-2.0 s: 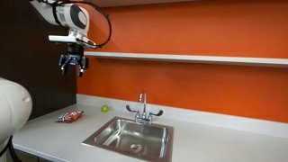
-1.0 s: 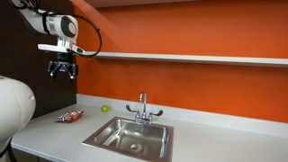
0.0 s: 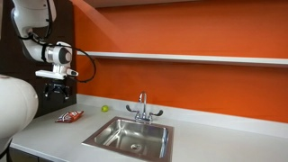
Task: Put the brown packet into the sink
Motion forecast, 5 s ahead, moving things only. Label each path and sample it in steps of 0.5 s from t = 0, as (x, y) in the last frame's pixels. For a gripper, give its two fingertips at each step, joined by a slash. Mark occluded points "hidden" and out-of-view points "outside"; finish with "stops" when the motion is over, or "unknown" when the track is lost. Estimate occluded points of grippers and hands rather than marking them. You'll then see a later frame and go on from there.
reddish-brown snack packet: (70, 117) (70, 117) (70, 117) (70, 117) (70, 117) (70, 117) (70, 117) (70, 117) (71, 117) (71, 114) (71, 108)
gripper: (65, 102)/(50, 101) (66, 106)/(51, 104) (66, 110)/(51, 109) (68, 112)/(54, 111) (73, 112)/(60, 111) (74, 113)/(61, 112) (73, 114)/(64, 114) (70, 114)/(69, 114) (71, 114)/(70, 114) (71, 111)/(71, 111) (71, 104)/(71, 104)

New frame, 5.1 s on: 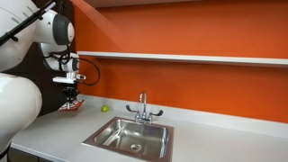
reddish-brown snack packet: (71, 106) (78, 103) (88, 103) (97, 104) (105, 105) (112, 109) (116, 113) (119, 120) (120, 127) (123, 133) (125, 138)
gripper: (71, 103)/(71, 103) (76, 100)/(76, 100) (88, 99)/(88, 99) (97, 100)/(97, 100) (104, 102)/(104, 102) (111, 105)/(111, 105) (115, 110)/(115, 110) (118, 117)/(118, 117) (119, 124)/(119, 124) (122, 129)/(122, 129) (124, 135)/(124, 135)

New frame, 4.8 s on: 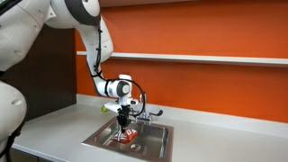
reddish-brown snack packet: (125, 136) (126, 141) (126, 143) (127, 144) (128, 145) stops
gripper: (123, 133)/(123, 133) (124, 137)/(124, 137) (125, 139)/(125, 139) (125, 140)/(125, 140) (126, 141)/(124, 140) (128, 141)/(122, 137) (130, 136)/(122, 131) (129, 131)/(120, 127) (124, 129)/(114, 125) (116, 127)/(106, 123) (108, 126)/(97, 122)

